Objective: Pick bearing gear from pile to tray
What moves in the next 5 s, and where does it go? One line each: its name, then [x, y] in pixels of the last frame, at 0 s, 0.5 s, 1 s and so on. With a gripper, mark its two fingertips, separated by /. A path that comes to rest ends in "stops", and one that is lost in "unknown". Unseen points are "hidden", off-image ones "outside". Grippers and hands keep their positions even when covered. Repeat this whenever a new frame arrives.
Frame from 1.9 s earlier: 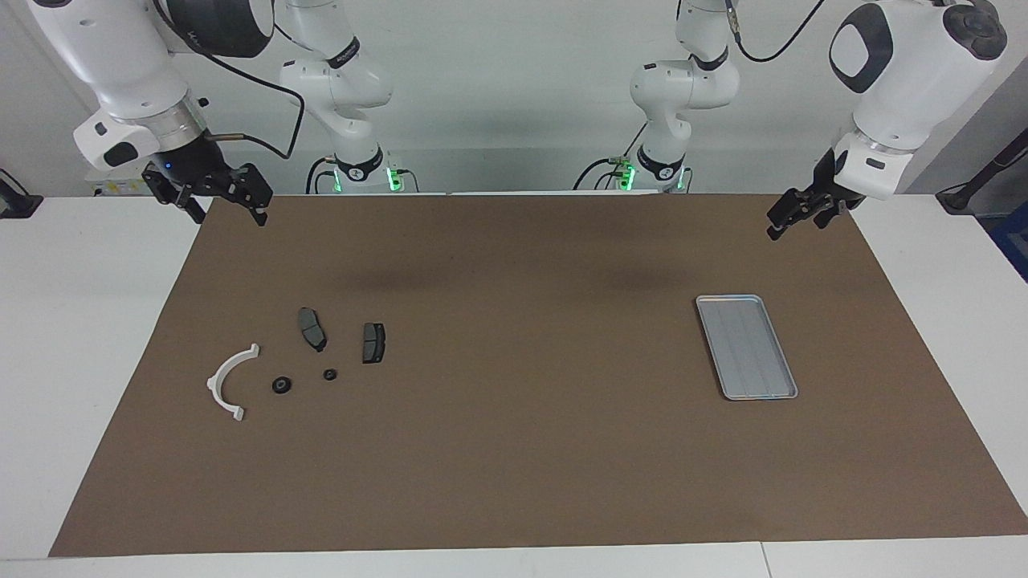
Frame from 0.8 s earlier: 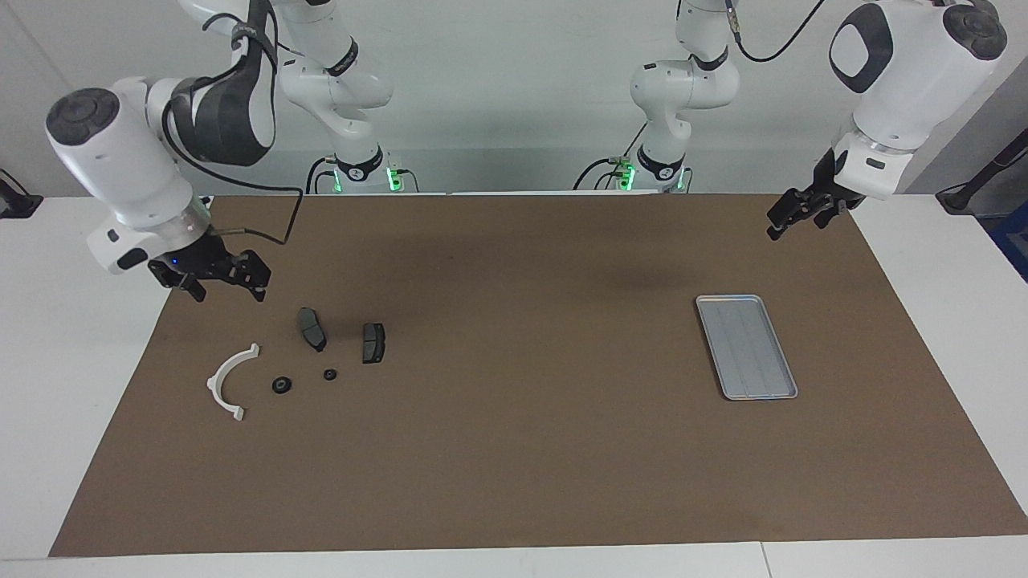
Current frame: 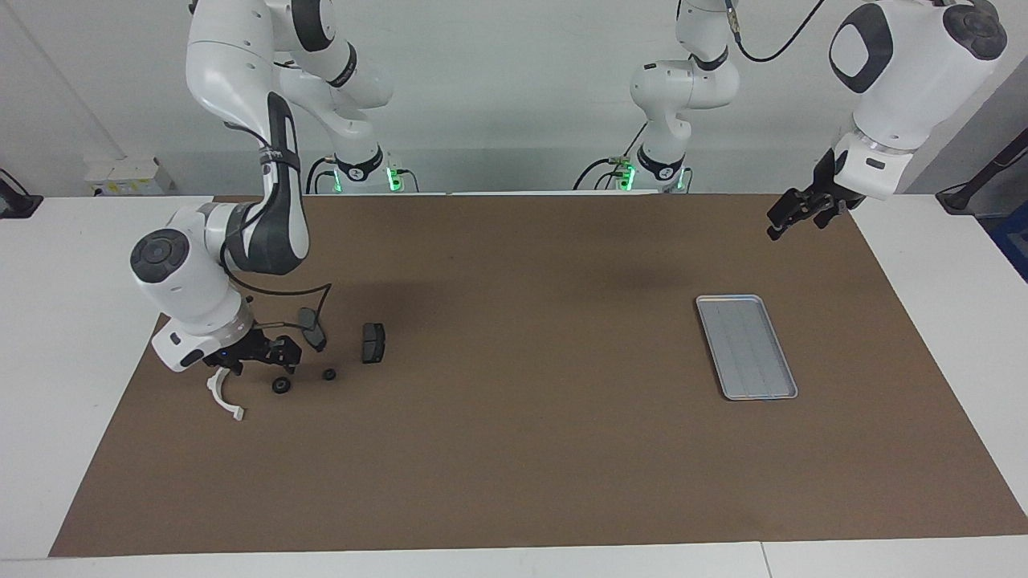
larger black bearing gear: [281, 385] [281, 385] [282, 385] [284, 385] [282, 382] [316, 359] [424, 321] [517, 306] [539, 322] [537, 333] [537, 334]
robot's right gripper: [241, 370]/[290, 369] [254, 382]/[301, 381] [257, 388]/[303, 386] [279, 390]/[299, 389] [281, 388]/[298, 387] [286, 366]/[306, 364] [430, 325]/[450, 325] [519, 305]/[537, 305] [529, 330]/[546, 329] [530, 338]/[545, 337] [526, 340]/[547, 338]

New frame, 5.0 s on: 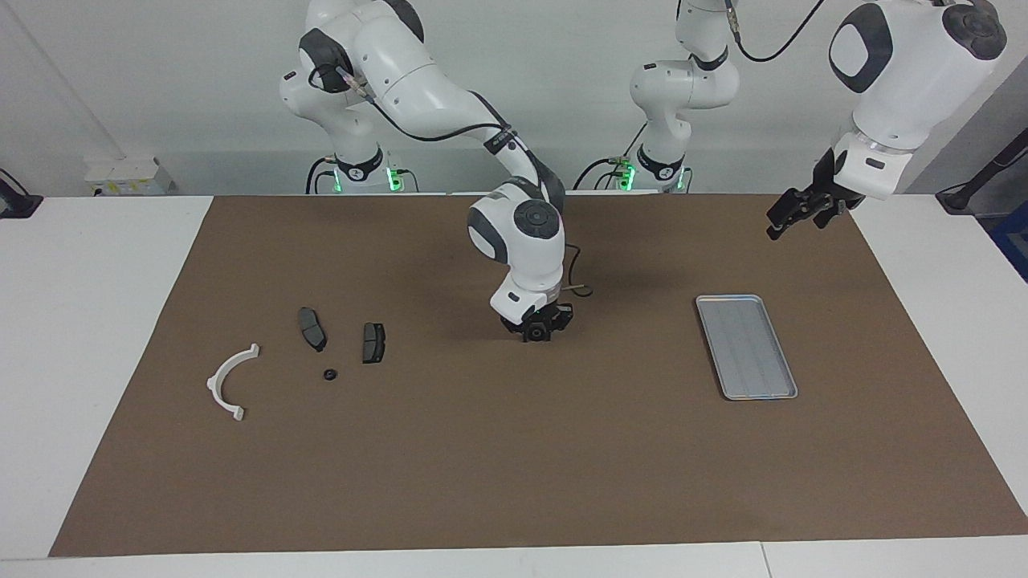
robot's left gripper: [776, 234]/[819, 223] [774, 234]/[817, 223] [722, 247]/[759, 227] [611, 297]/[644, 273] [554, 337]/[585, 311] [537, 354]/[566, 329] [521, 342]/[551, 319] [524, 343]/[554, 320] [525, 344]/[552, 322] [527, 338]/[539, 328] [533, 333]/[545, 324]
robot's right gripper: [526, 339]/[547, 338] [467, 333]/[515, 336] [296, 346]/[353, 345] [276, 364]/[330, 362] [290, 371]/[341, 368] [301, 374]/[349, 370] [300, 374]/[346, 369] [305, 375]/[348, 370] [311, 377]/[349, 372] [324, 377]/[336, 376] [313, 375]/[326, 373]

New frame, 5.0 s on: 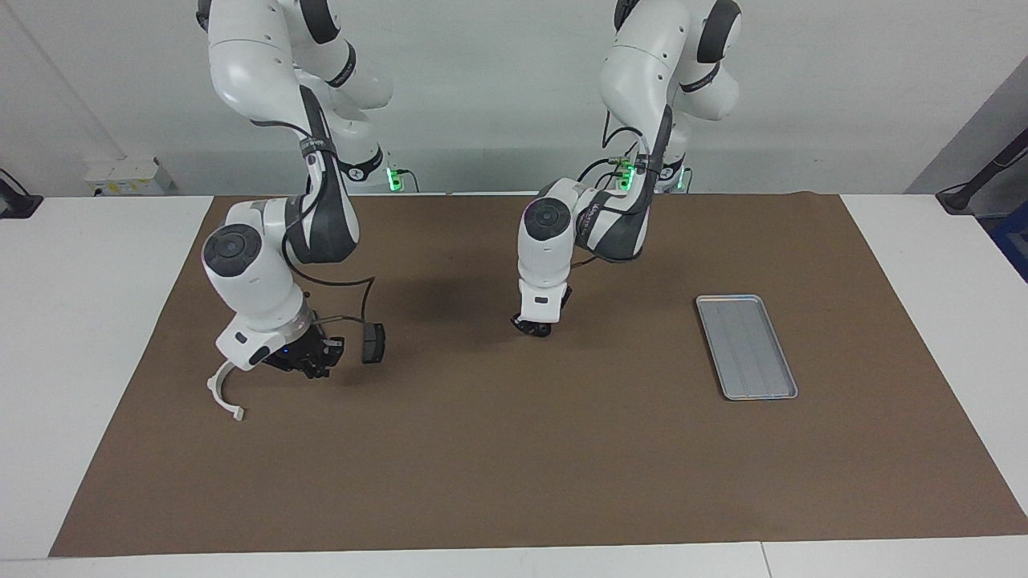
larger black bearing gear: [537, 329] [589, 332] [705, 326] [745, 329] [735, 323] [729, 322] stops
smaller black bearing gear: [318, 372] [349, 357] [438, 331] [523, 296] [543, 315] [542, 326] stops
robot's left gripper: [534, 333]/[546, 324] [586, 338]/[598, 327] [703, 328]/[716, 320] [742, 330]/[754, 323] [731, 324]/[743, 317] [721, 325]/[732, 318] [717, 325]/[734, 315] [718, 329]/[751, 312] [654, 332]/[686, 312] [569, 349]/[602, 326] [541, 349]/[574, 328]
robot's right gripper: [313, 374]/[325, 373] [339, 360]/[352, 358] [432, 334]/[445, 334] [518, 297]/[530, 297] [537, 318]/[548, 318] [540, 328]/[550, 328] [537, 335]/[547, 335] [526, 329]/[561, 329] [450, 309]/[498, 310] [277, 286]/[338, 282] [223, 259]/[279, 261]

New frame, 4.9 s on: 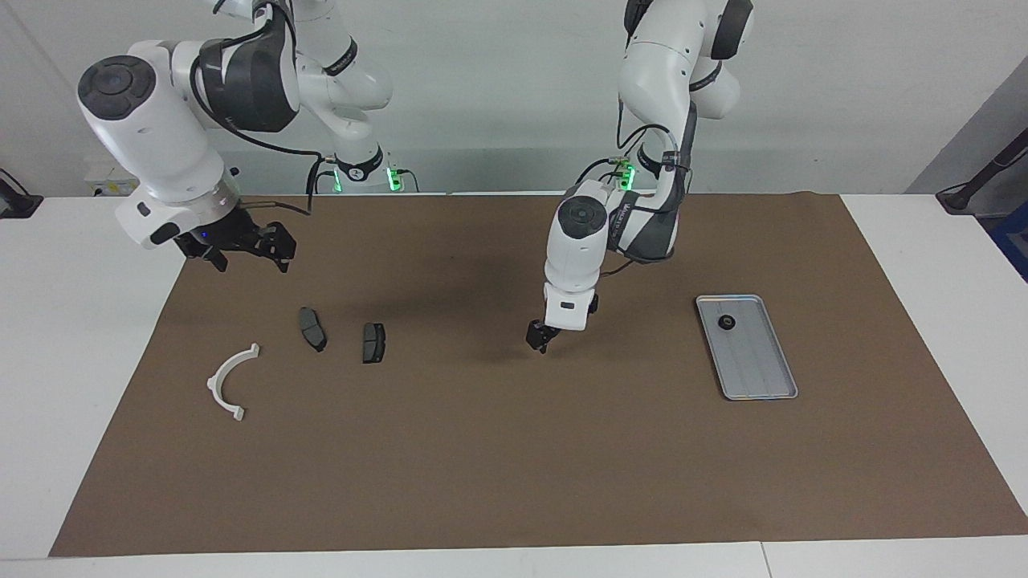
smaller black bearing gear: [541, 332] [541, 332] [541, 332] [541, 332] [539, 334] [537, 336] [563, 339] [641, 349] [753, 356] [764, 362] [764, 364]
robot's left gripper: [542, 350]/[576, 328] [532, 345]/[562, 326] [527, 346]/[556, 327] [529, 347]/[555, 329] [531, 346]/[552, 332] [537, 343]/[545, 337] [552, 346]/[560, 340] [643, 354]/[651, 347] [752, 362]/[760, 356] [774, 371]/[782, 366] [764, 369]/[772, 365]
robot's right gripper: [226, 266]/[283, 267] [223, 247]/[282, 248] [208, 248]/[268, 251] [192, 246]/[252, 249] [198, 245]/[256, 248] [200, 243]/[258, 246] [203, 237]/[259, 240] [205, 223]/[261, 225] stops

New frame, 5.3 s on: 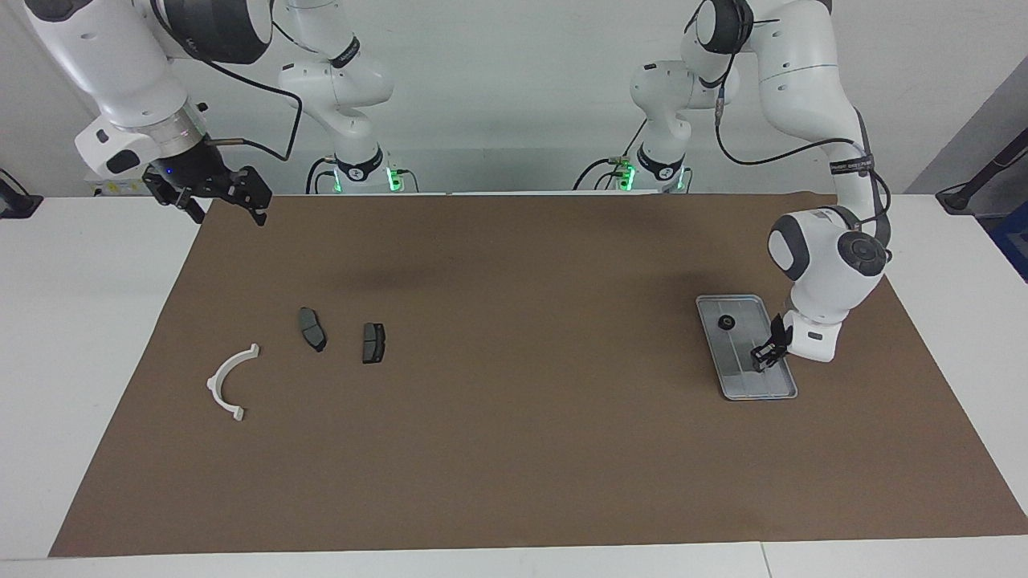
robot's left gripper: [761, 368]/[769, 364] [758, 370]/[779, 358] [785, 336]/[818, 316] [790, 264]/[825, 246] [782, 241]/[819, 225] [785, 245]/[821, 228] [787, 252]/[823, 235] [788, 259]/[824, 242] [790, 256]/[827, 240] [793, 243]/[833, 228] [789, 236]/[834, 225]

